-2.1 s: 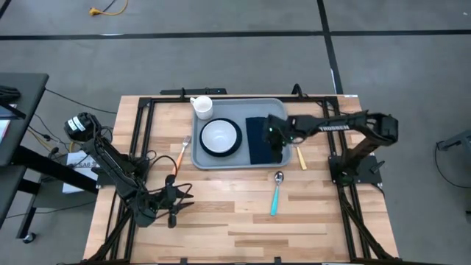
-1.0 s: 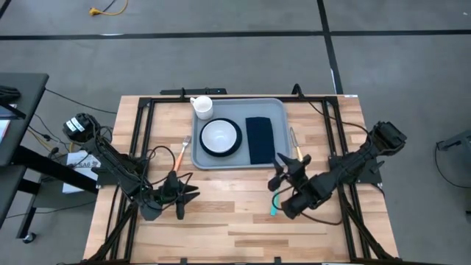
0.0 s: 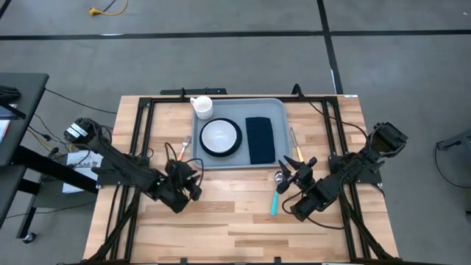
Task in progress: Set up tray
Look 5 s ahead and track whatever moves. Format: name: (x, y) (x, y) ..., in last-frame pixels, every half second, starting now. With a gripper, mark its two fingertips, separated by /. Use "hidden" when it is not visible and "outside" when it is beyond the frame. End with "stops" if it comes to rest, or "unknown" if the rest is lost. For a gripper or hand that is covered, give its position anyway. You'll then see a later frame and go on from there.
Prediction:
fork with orange handle: (180, 156) (180, 156) (180, 156) (180, 156) (180, 157) (181, 160) (180, 174) (183, 192) (194, 198) (209, 197) (222, 205)
robot's left gripper: (198, 172)/(201, 175) (176, 158)/(180, 161) (175, 160)/(181, 163) (175, 160)/(182, 164) (173, 163)/(180, 167) (175, 168)/(179, 171) (173, 181)/(177, 183) (173, 205)/(175, 207) (188, 209)/(190, 211) (209, 200)/(211, 203) (231, 203)/(232, 207)

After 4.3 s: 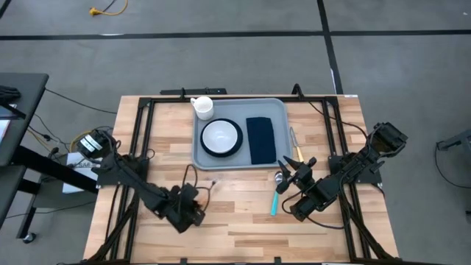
fork with orange handle: (203, 194) (217, 202) (231, 209) (244, 216) (238, 228) (235, 231) (235, 231) (235, 231) (235, 230) (237, 227) (237, 226)
robot's left gripper: (199, 204)/(201, 206) (225, 200)/(227, 203) (234, 211)/(234, 215) (233, 223)/(231, 227) (229, 232)/(228, 236) (230, 232)/(228, 236) (230, 232)/(228, 236) (230, 232)/(228, 236) (231, 231)/(229, 235) (233, 227)/(231, 231) (234, 225)/(232, 229)
robot's right gripper: (278, 160)/(283, 156) (278, 161)/(283, 157) (276, 175)/(280, 170) (265, 210)/(265, 209) (257, 223)/(257, 223) (253, 224)/(253, 224) (250, 226)/(246, 217) (252, 230)/(247, 220) (253, 230)/(250, 226) stops

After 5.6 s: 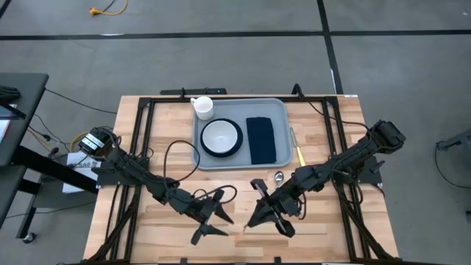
fork with orange handle: (244, 230) (245, 185) (256, 150) (260, 146) stops
robot's left gripper: (234, 225)/(229, 235) (225, 193)/(227, 202) (224, 193)/(226, 201) (224, 191)/(227, 200) (225, 190)/(227, 199) (225, 190)/(227, 198) (225, 190)/(227, 198) (225, 190)/(227, 198) (225, 190)/(227, 198) (227, 188)/(230, 197) (232, 184)/(235, 191)
robot's right gripper: (250, 227)/(250, 227) (242, 156)/(242, 156) (248, 124)/(248, 124) (250, 120)/(250, 120) (257, 117)/(257, 117) (256, 121)/(256, 121) (257, 121)/(257, 121) (257, 120)/(258, 118) (260, 115)/(263, 112) (267, 123)/(270, 120) (270, 137)/(273, 133)

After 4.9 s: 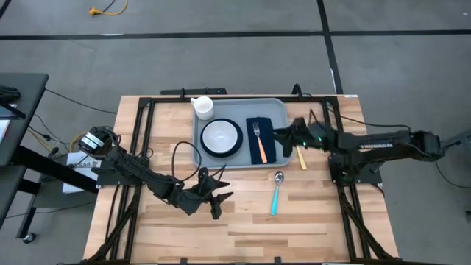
spoon with teal handle: (276, 194) (276, 194) (276, 194) (276, 194) (276, 194) (276, 194) (277, 194) (278, 194) (278, 194) (269, 194) (253, 195)
robot's left gripper: (230, 184)/(233, 192) (248, 197)/(251, 205) (220, 186)/(223, 195) (188, 184)/(186, 194) (181, 186)/(177, 196) (183, 182)/(180, 191) (188, 172)/(185, 182) (194, 168)/(192, 177) (195, 172)/(192, 181) stops
robot's right gripper: (270, 134)/(272, 131) (273, 171)/(273, 166) (280, 181)/(280, 177) (269, 173)/(272, 169) (251, 185)/(254, 180) (252, 207)/(256, 204) (274, 197)/(280, 196) (275, 186)/(280, 185) (277, 191)/(282, 189) (276, 192)/(277, 192) (255, 191)/(255, 191)

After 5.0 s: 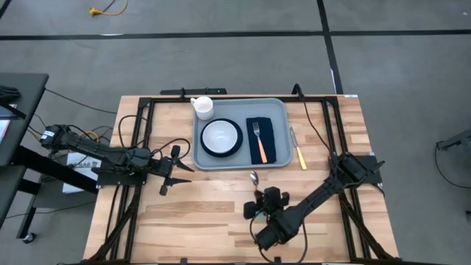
spoon with teal handle: (258, 194) (196, 208) (159, 214) (159, 214) (159, 214) (159, 214) (159, 214) (159, 214) (159, 214) (159, 214) (169, 208)
robot's left gripper: (195, 172)/(192, 181) (192, 180)/(188, 189) (194, 184)/(189, 192) (188, 172)/(187, 180) (173, 183)/(174, 190) (162, 197)/(164, 204) (162, 203)/(165, 211) (162, 195)/(165, 203) (161, 203)/(165, 210) (163, 206)/(166, 213) (175, 210)/(176, 211)
robot's right gripper: (256, 192)/(256, 192) (231, 191)/(232, 191) (225, 187)/(225, 187) (236, 165)/(236, 165) (242, 146)/(242, 146) (245, 131)/(245, 131) (241, 139)/(241, 139) (222, 171)/(222, 171) (221, 173)/(221, 173) (221, 173)/(221, 173) (223, 169)/(223, 169)

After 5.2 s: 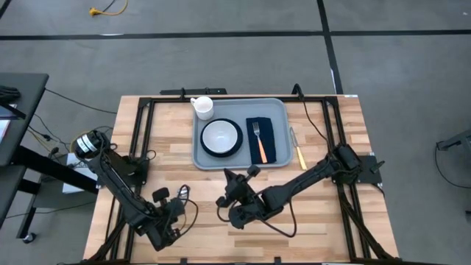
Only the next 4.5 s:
spoon with teal handle: (173, 205) (172, 205) (173, 202) (173, 202) (173, 203) (175, 204) (178, 206) (184, 212) (185, 217) (186, 217)
robot's left gripper: (179, 212)/(179, 212) (176, 200)/(176, 200) (175, 194)/(175, 196) (173, 190)/(177, 199) (173, 191)/(176, 199) (176, 196)/(176, 197) (181, 204)/(181, 204) (189, 207)/(189, 208) (193, 219)/(193, 220) (194, 219)/(193, 220)
robot's right gripper: (225, 169)/(225, 169) (225, 172)/(225, 172) (225, 172)/(225, 172) (224, 173)/(224, 173) (224, 173)/(224, 173) (224, 174)/(224, 174) (222, 175)/(222, 175) (227, 193)/(227, 193) (217, 215)/(217, 214) (209, 220)/(209, 215)

